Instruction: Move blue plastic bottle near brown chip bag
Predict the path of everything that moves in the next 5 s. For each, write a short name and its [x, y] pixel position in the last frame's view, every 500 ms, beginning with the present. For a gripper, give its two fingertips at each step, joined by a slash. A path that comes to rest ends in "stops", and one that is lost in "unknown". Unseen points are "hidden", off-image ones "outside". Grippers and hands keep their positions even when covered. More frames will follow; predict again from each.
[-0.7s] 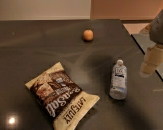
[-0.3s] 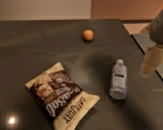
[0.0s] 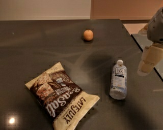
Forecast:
blue plastic bottle: [119, 81] [119, 81] [119, 81] [119, 81] [119, 81] [119, 81] [119, 81] [119, 82] [114, 77] [104, 69] [96, 66]
robot gripper: [142, 74]/[139, 33] [126, 75]/[135, 37] [113, 74]/[133, 44] [105, 72]/[133, 51] [103, 73]/[134, 58] [100, 73]/[136, 65] [103, 75]/[132, 70] [108, 78]/[127, 74] [103, 73]/[118, 68] [93, 67]/[106, 60] [84, 64]/[96, 57]

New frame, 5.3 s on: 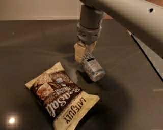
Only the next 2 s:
blue plastic bottle: [91, 64] [88, 67] [87, 70] [86, 72] [82, 74]
robot gripper: [79, 63]/[90, 55] [76, 66]/[86, 57] [74, 69]/[85, 59] [72, 72]/[86, 59] [66, 74]/[90, 53]

